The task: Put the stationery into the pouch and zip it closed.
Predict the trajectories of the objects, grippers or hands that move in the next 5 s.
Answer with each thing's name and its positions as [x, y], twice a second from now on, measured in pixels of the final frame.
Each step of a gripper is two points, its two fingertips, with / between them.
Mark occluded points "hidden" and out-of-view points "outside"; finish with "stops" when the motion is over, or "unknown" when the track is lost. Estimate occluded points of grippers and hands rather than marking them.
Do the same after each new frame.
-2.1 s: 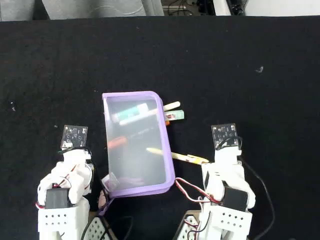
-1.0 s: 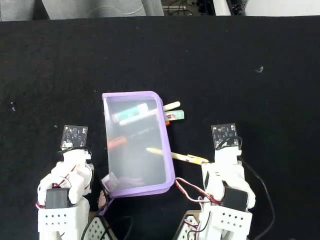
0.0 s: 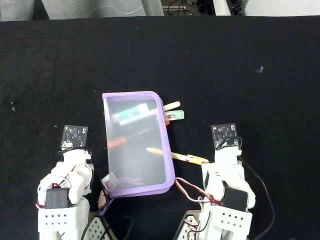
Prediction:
purple mesh zipper pouch: [138, 144] [138, 144] [138, 144] [138, 144] [138, 144] [137, 143] [137, 141] [134, 132] [128, 112] [124, 110] [123, 110]
green and white glue stick: [130, 113] [130, 113] [130, 113] [130, 113] [130, 113] [130, 112] [130, 112] [128, 109] [124, 101] stops
left gripper: [82, 161]/[86, 162] [82, 161]/[86, 162] [82, 161]/[86, 162] [82, 161]/[86, 162] [82, 161]/[86, 162] [71, 164]/[75, 164] [54, 169]/[58, 169] [44, 173]/[48, 171] stops
right gripper: [216, 159]/[220, 158] [210, 157]/[214, 156] [193, 152]/[197, 149] [176, 158]/[181, 140] [164, 169]/[165, 141] [155, 179]/[154, 148] [147, 185]/[145, 154] [146, 178]/[149, 146] [155, 150]/[170, 119] [133, 167]/[135, 136] [128, 172]/[129, 141]

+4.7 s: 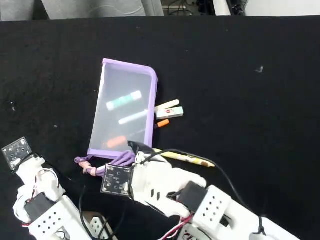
purple mesh zipper pouch: [123, 110] [123, 110] [123, 109] [122, 108] [122, 108] [122, 105] [124, 104] [130, 105] stops
right gripper: [127, 172]/[128, 142] [128, 172]/[130, 140] [128, 171]/[129, 151] [127, 171]/[125, 152] [126, 168]/[125, 159] [126, 163]/[127, 159] [148, 142]/[150, 139] [183, 137]/[186, 134] [186, 140]/[205, 122] [174, 145]/[190, 124] [161, 150]/[167, 130]

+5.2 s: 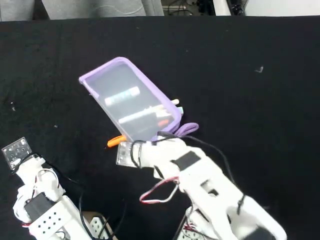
purple mesh zipper pouch: [130, 105] [130, 100] [130, 94] [128, 94] [126, 96] [126, 95] [127, 95] [127, 92] [127, 89] [130, 87] [130, 88]
left gripper: [44, 173]/[48, 171] [44, 173]/[48, 171] [44, 173]/[48, 171] [52, 168]/[56, 167] [83, 154]/[87, 155] [86, 131]/[90, 133] [92, 127]/[123, 142] [93, 119]/[120, 133] [94, 111]/[117, 125] [97, 110]/[109, 117] [95, 110]/[99, 112]
right gripper: [156, 152]/[158, 133] [154, 142]/[156, 131] [151, 133]/[153, 129] [142, 128]/[144, 124] [136, 125]/[138, 121] [140, 123]/[142, 119] [143, 121]/[145, 118] [143, 121]/[145, 118] [143, 121]/[145, 118] [148, 120]/[150, 116] [163, 116]/[166, 112]

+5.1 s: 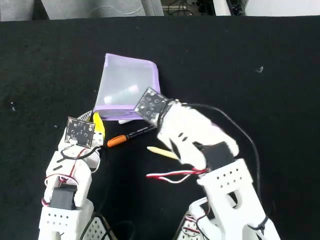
purple mesh zipper pouch: [129, 89] [136, 92] [144, 92] [144, 93] [147, 90] [152, 84] [159, 78] [164, 73] [147, 66] [111, 56] [69, 77]
left gripper: [93, 110]/[97, 112] [93, 110]/[97, 112] [98, 110]/[115, 115] [98, 110]/[118, 115] [103, 107]/[123, 113] [111, 102]/[128, 108] [120, 94]/[130, 97] [124, 85]/[129, 86] [107, 67]/[112, 67] [79, 39]/[83, 38] [40, 42]/[44, 42]
right gripper: [170, 114]/[173, 111] [197, 113]/[199, 110] [195, 113]/[198, 110] [195, 113]/[198, 110] [195, 113]/[198, 110] [195, 113]/[198, 110] [195, 113]/[198, 110] [195, 113]/[203, 108] [198, 113]/[226, 97] [201, 119]/[234, 94] [187, 140]/[204, 119]

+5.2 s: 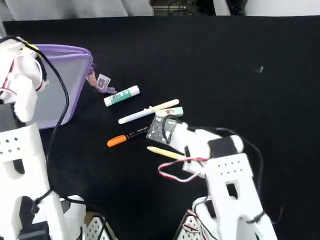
purple mesh zipper pouch: [52, 85] [39, 90] [38, 95] [36, 100] [41, 99] [60, 98] [57, 100] [53, 104] [67, 103] [74, 96] [77, 89]
green and white glue stick: [122, 95] [122, 95] [122, 95] [122, 95] [122, 95] [122, 95] [122, 95] [122, 95] [122, 95] [121, 92] [121, 88]
left gripper: [24, 44]/[28, 43] [7, 58]/[11, 56] [7, 74]/[11, 72] [5, 86]/[9, 85] [12, 85]/[15, 84] [34, 84]/[37, 82] [29, 87]/[32, 85] [24, 94]/[27, 92] [41, 91]/[44, 89] [48, 94]/[51, 91] [50, 97]/[52, 95]
right gripper: [181, 149]/[193, 129] [172, 159]/[178, 141] [169, 161]/[174, 143] [169, 161]/[174, 143] [168, 160]/[174, 143] stops

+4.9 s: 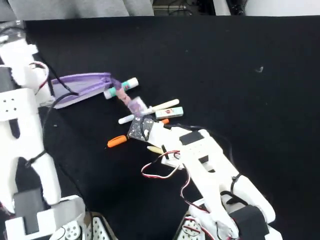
purple mesh zipper pouch: [78, 89] [70, 91] [79, 87] [100, 90] [108, 96] [109, 97] [109, 97] [108, 96] [101, 94] [83, 92] [61, 91]
yellow pen: [181, 157] [181, 158] [182, 145] [180, 118] [183, 90] [157, 80] [127, 70] [112, 65] [106, 84] [90, 98] [70, 96]
green and white glue stick: [121, 88] [122, 90] [125, 90] [139, 90] [142, 91] stops
left gripper: [51, 97]/[54, 95] [42, 98]/[45, 96] [51, 93]/[53, 91] [70, 98]/[72, 96] [79, 102]/[81, 100] [80, 103]/[82, 101] [80, 103]/[82, 101] [80, 103]/[82, 101] [73, 100]/[75, 98] [53, 98]/[56, 96] [33, 97]/[35, 95]
right gripper: [168, 160]/[175, 143] [166, 157]/[169, 151] [164, 139]/[169, 134] [165, 105]/[171, 100] [172, 79]/[183, 75] [149, 75]/[163, 69] [121, 66]/[135, 61] [106, 65]/[117, 59] [117, 72]/[150, 51] [130, 95]/[173, 62] [135, 124]/[166, 89]

